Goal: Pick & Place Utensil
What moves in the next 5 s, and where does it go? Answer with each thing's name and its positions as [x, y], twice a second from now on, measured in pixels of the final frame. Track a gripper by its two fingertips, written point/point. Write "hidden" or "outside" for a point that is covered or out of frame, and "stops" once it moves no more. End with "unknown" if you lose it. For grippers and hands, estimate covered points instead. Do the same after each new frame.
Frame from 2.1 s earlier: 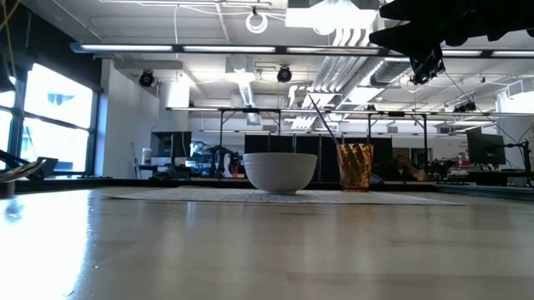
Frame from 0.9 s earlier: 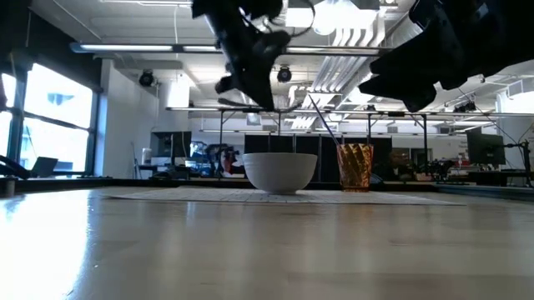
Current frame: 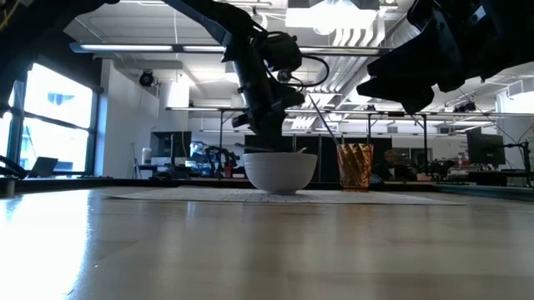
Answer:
green-handled fork: [271, 150] [272, 157] [270, 158] [267, 160] stops
robot's left gripper: [278, 153]/[278, 153] [280, 158]/[280, 158] [281, 161]/[282, 161] [280, 164]/[281, 164] [278, 159]/[284, 158] [258, 94]/[263, 92] [116, 13]/[116, 5] outside outside outside outside
robot's right gripper: [366, 92]/[356, 107] [366, 90]/[356, 106] [366, 90]/[356, 105] [365, 90]/[356, 106] [365, 90]/[356, 106] [366, 94]/[357, 109] [367, 94]/[358, 111] [360, 92]/[354, 106] [344, 55]/[340, 70] [329, 60]/[327, 73] [330, 62]/[327, 75]

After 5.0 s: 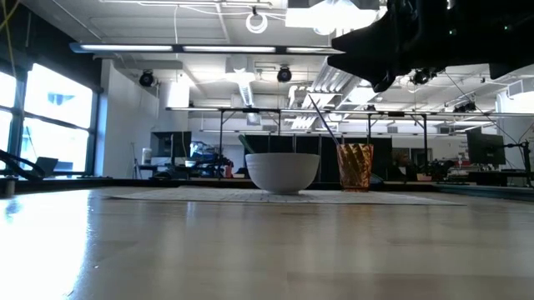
green-handled utensil: hidden hidden hidden hidden hidden [20, 174] [167, 126] [246, 116] [265, 122] [271, 121] [271, 142]
robot's left gripper: outside outside outside outside outside outside [199, 129]/[199, 129] [265, 123]/[265, 123] [272, 129]/[272, 129] [275, 123]/[275, 123] [268, 147]/[268, 147]
robot's right gripper: [330, 62]/[327, 75] [331, 64]/[327, 78] [333, 68]/[328, 84] [337, 68]/[331, 85] [337, 69]/[331, 86] [338, 70]/[331, 87] [344, 85]/[338, 100] [349, 102]/[343, 115] [346, 103]/[341, 115] stops

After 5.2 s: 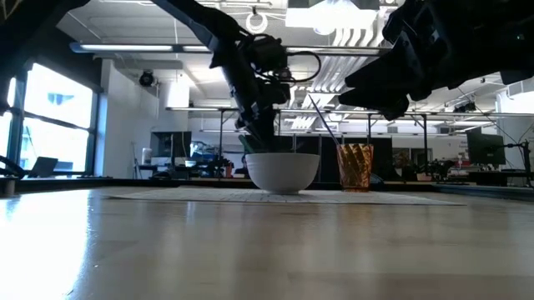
green-handled utensil: [271, 150] [273, 149] [269, 155] [263, 163] stops
robot's left gripper: [274, 150]/[274, 150] [281, 148]/[281, 148] [281, 148]/[282, 148] [281, 148]/[283, 147] [263, 101]/[265, 100] [217, 63]/[218, 60] [162, 31]/[161, 26] [136, 56]/[134, 51] [131, 79]/[130, 76] [135, 81]/[133, 78] [147, 87]/[146, 85]
robot's right gripper: [344, 101]/[338, 115] [344, 101]/[338, 115] [344, 101]/[338, 115] [344, 101]/[338, 115] [356, 103]/[346, 118] [361, 99]/[349, 114] [353, 76]/[351, 80] [393, 23]/[393, 23] [414, 2]/[414, 2] [431, 57]/[431, 57] [419, 75]/[418, 75]

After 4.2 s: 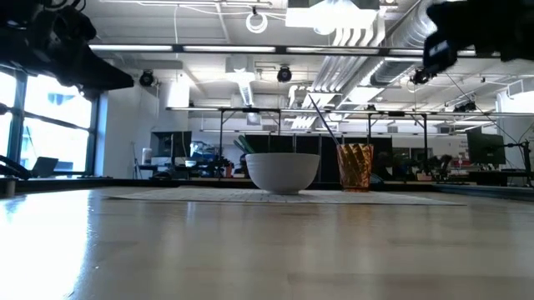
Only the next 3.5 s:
robot's left gripper: [133, 80]/[132, 77] [142, 80]/[140, 77] [149, 78]/[148, 76] [146, 89]/[145, 87] stops
robot's right gripper: [427, 22]/[427, 22] [433, 56]/[433, 56] [412, 80]/[412, 80] [401, 113]/[401, 113] [398, 116]/[397, 116] stops

